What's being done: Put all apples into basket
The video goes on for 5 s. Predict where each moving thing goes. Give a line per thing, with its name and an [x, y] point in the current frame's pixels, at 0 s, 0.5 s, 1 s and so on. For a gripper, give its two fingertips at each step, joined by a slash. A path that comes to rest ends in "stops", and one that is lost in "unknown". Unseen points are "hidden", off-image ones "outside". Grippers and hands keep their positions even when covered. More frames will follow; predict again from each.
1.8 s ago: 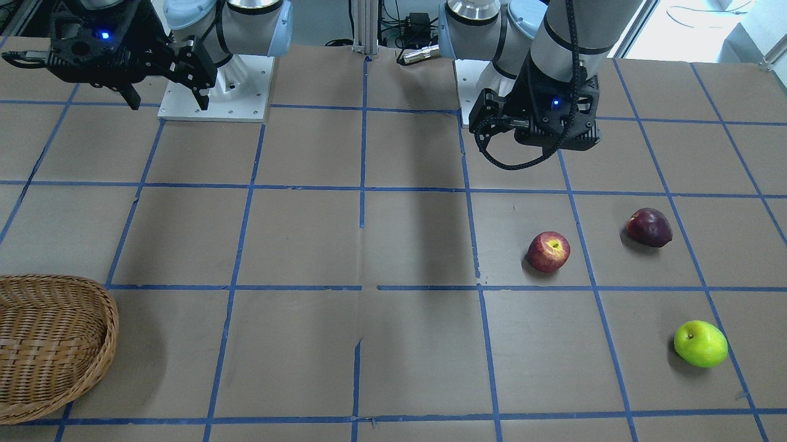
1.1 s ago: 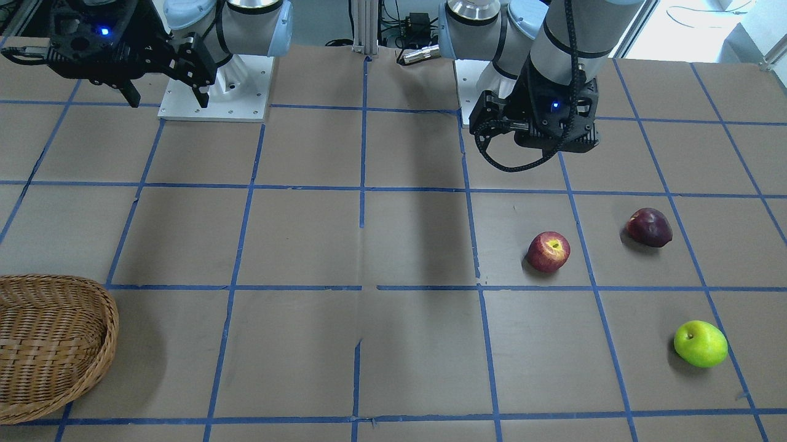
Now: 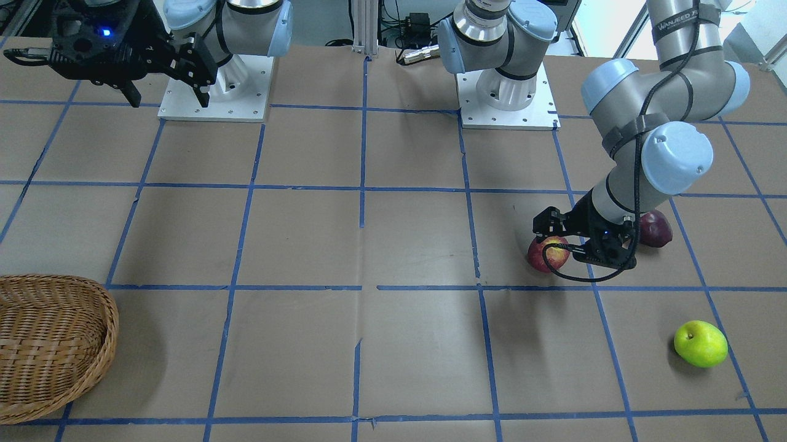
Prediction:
red apple: [548, 252] [548, 254] [547, 256] [512, 257] [445, 257] [378, 257] [334, 257] [315, 255] [327, 246] [331, 250] [334, 253]
robot's left gripper: [583, 248]/[539, 239] [572, 253]/[531, 245] [567, 258]/[532, 252] [522, 251]/[485, 244] [406, 234]/[367, 230] [376, 238]/[338, 234] [380, 245]/[334, 240] [460, 247]/[410, 239] [593, 239]/[546, 229] [659, 226]/[620, 214] [685, 220]/[647, 220]
robot's right gripper: [202, 106]/[139, 105] [202, 106]/[139, 106] [202, 106]/[139, 106] [202, 107]/[139, 107] [202, 108]/[139, 107] [194, 115]/[132, 112] [194, 123]/[134, 119] [200, 150]/[142, 143] [223, 198]/[171, 188] [287, 241]/[239, 230] [330, 270]/[288, 253]

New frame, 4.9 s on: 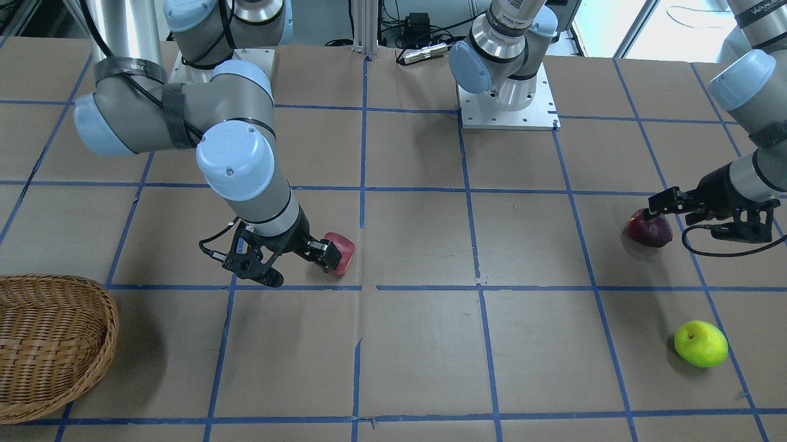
red apple: [334, 253] [334, 253] [334, 254] [329, 256] [313, 259] [242, 276] [136, 301] [31, 326] [17, 332] stops
dark purple apple: [648, 228] [648, 228] [649, 228] [652, 225] [657, 220] [596, 232] [495, 253] [394, 275] [364, 280] [344, 282] [343, 282]
robot's left gripper: [683, 221]/[645, 217] [679, 219]/[649, 233] [674, 219]/[645, 236] [668, 221]/[642, 235] [676, 217]/[648, 226] [608, 240]/[571, 238] [472, 266]/[435, 261] [398, 278]/[361, 273] [375, 278]/[331, 271] [429, 278]/[383, 271] [581, 289]/[533, 282]
robot's right gripper: [325, 268]/[283, 252] [342, 270]/[303, 253] [353, 265]/[315, 249] [350, 257]/[314, 241] [334, 260]/[307, 247] [223, 285]/[191, 270] [88, 296]/[49, 284] [37, 332]/outside [29, 339]/outside [33, 331]/outside [135, 296]/[82, 282]

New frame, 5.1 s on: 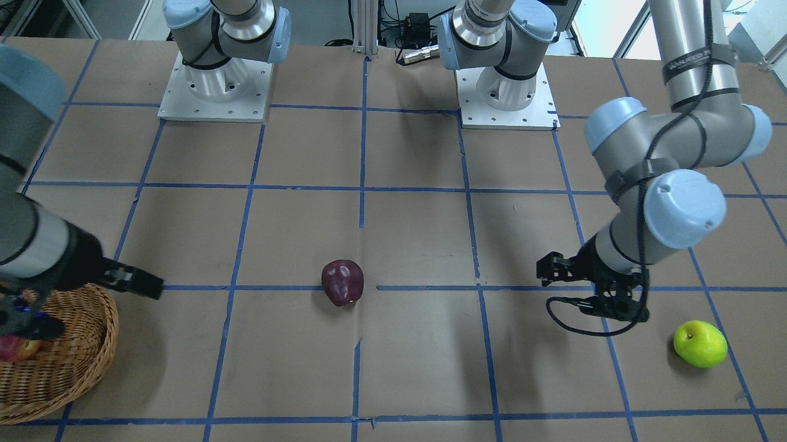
dark purple apple: [343, 282] [343, 282] [343, 282] [343, 282] [344, 283] [339, 284] [325, 284] [64, 285] hidden hidden hidden
green apple: [701, 344] [701, 344] [701, 344] [701, 344] [701, 344] [694, 337] [673, 318] [529, 289] [448, 288] [376, 289] [355, 289]
robot's left gripper: [597, 290]/[548, 282] [714, 300]/[662, 284] [751, 324]/[703, 305] [732, 348]/[689, 329] [725, 359]/[684, 339] [715, 349]/[683, 333] [670, 321]/[636, 306] [552, 297]/[515, 288] [410, 293]/[370, 292] [374, 287]/[338, 287] [381, 286]/[335, 286]
robot's right gripper: [161, 294]/[108, 279] [308, 271]/[255, 265] [353, 288]/[304, 288] [358, 290]/[312, 293] [365, 282]/[320, 285] [362, 275]/[322, 277] [309, 279]/[266, 277] [92, 284]/[43, 273] outside outside outside

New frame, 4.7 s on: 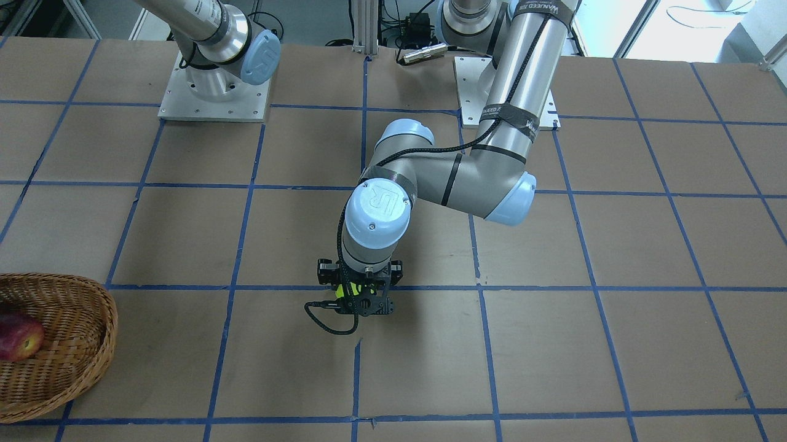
green apple: [354, 290] [355, 289] [357, 287] [358, 286] [358, 286] [358, 286] [359, 287] [363, 289] [336, 298] [289, 310] [151, 309]
robot's left gripper: [374, 286]/[338, 286] [388, 286]/[340, 285] [446, 264]/[393, 258] [535, 206]/[476, 196] [564, 172]/[502, 162] [564, 167]/[503, 158] stops
robot's right gripper: outside outside [26, 298]/outside [214, 292]/[164, 275] [334, 290]/[293, 266] [374, 296]/[336, 273] [383, 295]/[345, 273] [394, 297]/[355, 278] [387, 302]/[354, 286] [345, 321]/[311, 304] [173, 319]/[132, 302]

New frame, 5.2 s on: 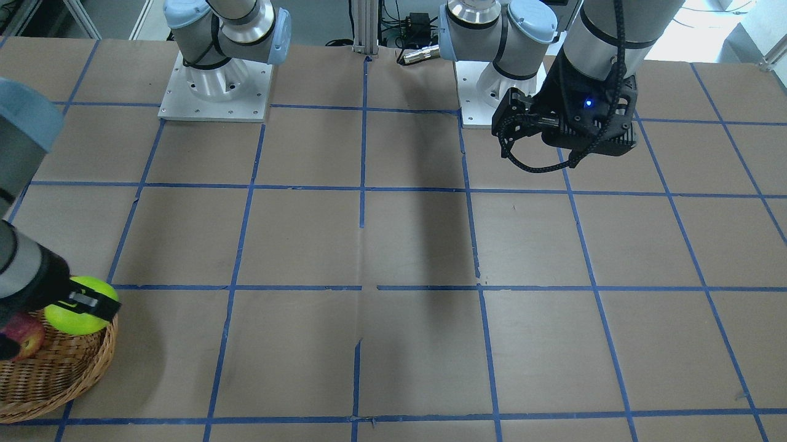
green apple: [80, 306] [72, 315] [65, 324] [60, 329] [65, 326] [70, 322] stops
robot's right gripper: [111, 316]/[68, 300] [57, 319]/[16, 307] [60, 332]/[15, 318] [74, 290]/[18, 277] [126, 216]/[63, 206] [208, 155]/[146, 149] [224, 120]/[167, 118] [200, 109]/[140, 108] [206, 113]/[147, 111] [215, 123]/[154, 116] [209, 123]/[147, 116]

